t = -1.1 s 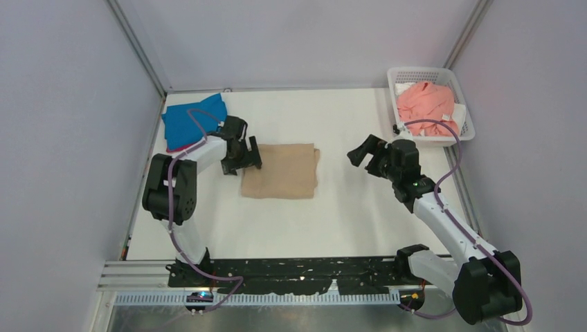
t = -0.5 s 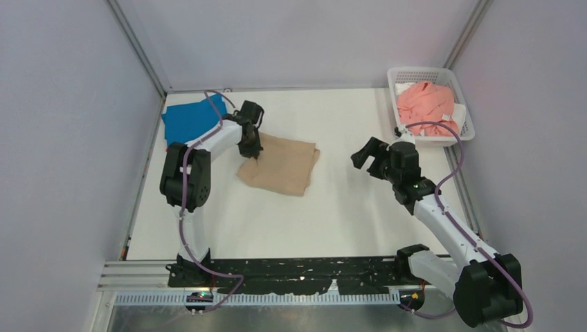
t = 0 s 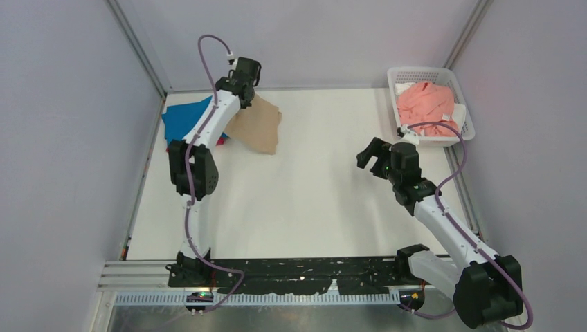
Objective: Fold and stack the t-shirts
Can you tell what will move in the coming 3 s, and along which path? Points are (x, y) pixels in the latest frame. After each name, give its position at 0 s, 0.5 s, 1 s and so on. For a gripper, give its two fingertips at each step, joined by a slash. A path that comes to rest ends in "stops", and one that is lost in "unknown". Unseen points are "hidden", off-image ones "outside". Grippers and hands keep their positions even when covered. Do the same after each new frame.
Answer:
folded tan t-shirt: (254, 124) (224, 115) (216, 113) (208, 113) (202, 114) (199, 118) (199, 118)
robot's left gripper: (233, 104)/(234, 104) (205, 89)/(206, 89) (195, 72)/(196, 72) (183, 92)/(184, 92) (166, 100)/(180, 98) (172, 103)/(198, 96) (209, 147)/(235, 138)

